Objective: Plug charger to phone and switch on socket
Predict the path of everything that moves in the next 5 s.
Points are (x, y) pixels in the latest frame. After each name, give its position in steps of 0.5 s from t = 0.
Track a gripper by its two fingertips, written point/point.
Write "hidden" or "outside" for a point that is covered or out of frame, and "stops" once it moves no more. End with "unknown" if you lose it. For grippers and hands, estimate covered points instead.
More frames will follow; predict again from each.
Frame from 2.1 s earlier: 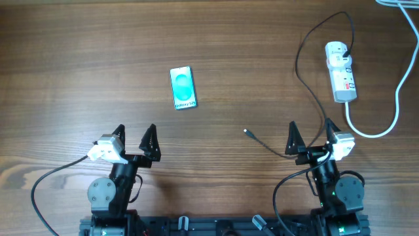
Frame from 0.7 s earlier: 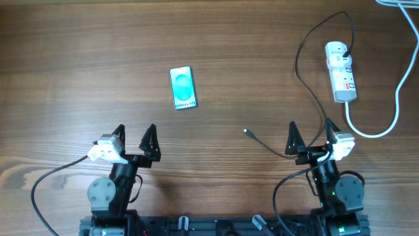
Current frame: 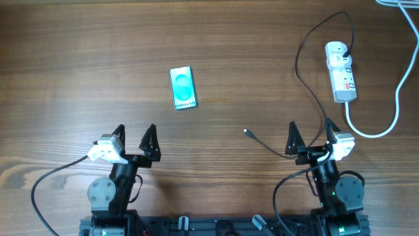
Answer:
robot's left gripper: (123, 125)/(152, 125) (123, 125)/(152, 125) (118, 127)/(146, 125) (113, 90)/(147, 78) (158, 99)/(188, 92) (169, 86)/(197, 82) (170, 89)/(197, 84) (171, 88)/(196, 84) (171, 79)/(195, 75) (170, 81)/(190, 77) (169, 84)/(185, 79)
robot's right gripper: (292, 122)/(326, 119) (292, 122)/(326, 119) (292, 122)/(325, 119) (292, 122)/(325, 119) (292, 122)/(325, 119) (292, 122)/(325, 119) (292, 122)/(325, 119) (298, 118)/(332, 114) (291, 118)/(315, 117) (277, 109)/(301, 109) (272, 116)/(295, 117)

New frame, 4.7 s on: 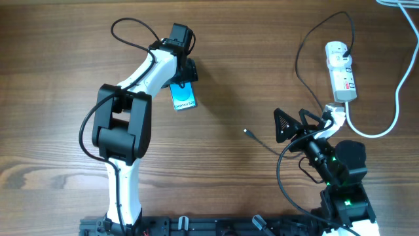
blue-screen Galaxy phone: (182, 88) (179, 90) (181, 88) (190, 90) (196, 93) (196, 95) (195, 98) (195, 96) (198, 77) (200, 64) (200, 55)
robot's left gripper: (169, 81)/(190, 77) (167, 86)/(184, 81) (167, 83)/(184, 77) (179, 84)/(196, 78) (188, 87)/(205, 83) (187, 87)/(205, 83) (187, 88)/(205, 84) (181, 87)/(209, 80) (142, 40)/(162, 24) (168, 39)/(185, 29) (188, 38)/(197, 32)
robot's right gripper: (277, 110)/(300, 110) (273, 111)/(297, 112) (255, 120)/(280, 126) (226, 96)/(238, 98) (202, 99)/(213, 102) (197, 96)/(204, 99) (195, 98)/(198, 99) (196, 100)/(196, 100) (204, 71)/(203, 71) (203, 71)/(203, 71) (199, 58)/(199, 59)

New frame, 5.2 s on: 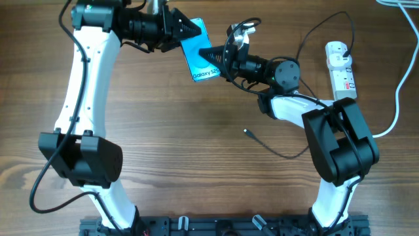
blue-screen Galaxy phone: (199, 50) (200, 43) (200, 44) (190, 50) (163, 58) (191, 78) (213, 103) (221, 123) (221, 108) (198, 86) (163, 73)
robot's left gripper: (192, 38)/(200, 32) (201, 32)/(207, 27) (208, 31)/(208, 31) (176, 38)/(176, 38) (167, 51)/(167, 50) (193, 59)/(194, 58) (217, 93)/(218, 92) (233, 126)/(234, 125) (234, 114)/(234, 113) (199, 85)/(200, 84) (161, 64)/(161, 63)
robot's right gripper: (200, 53)/(200, 53) (199, 48)/(198, 48) (195, 53)/(189, 62) (217, 44)/(214, 58) (218, 79)/(222, 87) (235, 86)/(238, 87) (287, 103)/(289, 103) (286, 104)/(288, 104) (302, 109)/(304, 109) (281, 120)/(287, 120) (249, 145)/(257, 140)

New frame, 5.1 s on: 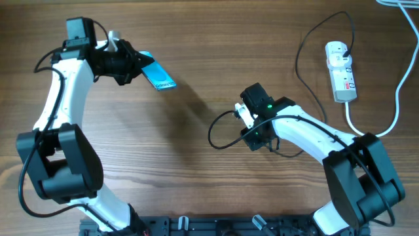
blue-screen Galaxy phone: (156, 71) (153, 64) (157, 61) (162, 59) (164, 58) stops
robot's left gripper: (152, 63)/(153, 62) (151, 54)/(151, 53) (167, 46)/(167, 45) (167, 46)/(167, 45) stops
robot's right gripper: (251, 140)/(255, 138) (234, 118)/(244, 112) (245, 125)/(250, 122) (244, 129)/(247, 126) (242, 128)/(244, 126) (239, 129)/(239, 129) (233, 138)/(238, 132) (234, 135)/(238, 130) (236, 134)/(239, 129) (236, 135)/(240, 130) (232, 137)/(232, 137)

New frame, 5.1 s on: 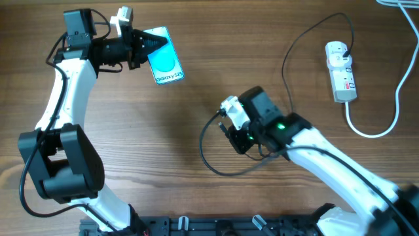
blue-screen Galaxy phone: (164, 56) (194, 54) (208, 52) stops
black charger cable plug: (223, 128) (225, 120) (217, 100) (215, 96) (213, 96) (212, 94) (213, 93) (214, 93) (215, 94) (214, 97) (213, 100)
robot's left gripper: (166, 43)/(166, 42) (198, 41)/(198, 41) (210, 39)/(211, 38) (212, 42)/(213, 41) stops
robot's right gripper: (229, 135)/(229, 135) (228, 127)/(228, 127) (220, 109)/(220, 109) (216, 102)/(216, 102) (215, 105)/(215, 105) (215, 104)/(215, 104) (216, 102)/(216, 102) (217, 102)/(217, 102) (216, 102)/(216, 102) (216, 105)/(216, 105) (216, 108)/(216, 108)

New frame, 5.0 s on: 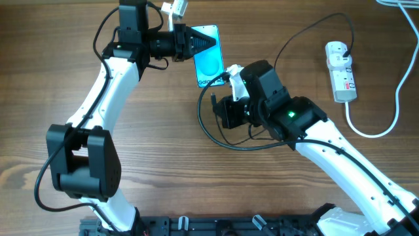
blue-screen Galaxy phone: (208, 56) (208, 56) (208, 56) (208, 56) (195, 55) (162, 54) (128, 53) (128, 54) (153, 55) (182, 58) (189, 58)
black charger cable plug: (213, 100) (213, 97) (212, 94) (205, 95) (198, 97) hidden hidden hidden (220, 107) (206, 107) (199, 100)
robot's left gripper: (214, 43)/(214, 42) (214, 42)/(214, 42) (214, 43)/(214, 42) (214, 43)/(214, 42) (205, 38)/(205, 38) (153, 40)/(153, 39) (124, 44)/(124, 44) (124, 45)/(124, 44) (153, 45)/(153, 44) (186, 49)/(186, 49) (190, 47)/(190, 46)
robot's right gripper: (216, 108)/(216, 108) (214, 106)/(215, 106) (213, 103)/(213, 103) (215, 102)/(215, 102) (214, 113)/(226, 109) (201, 97)/(209, 91) (202, 106)/(207, 101) (208, 109)/(208, 109) (228, 117)/(228, 117) (212, 117)/(212, 117) (202, 109)/(202, 109)

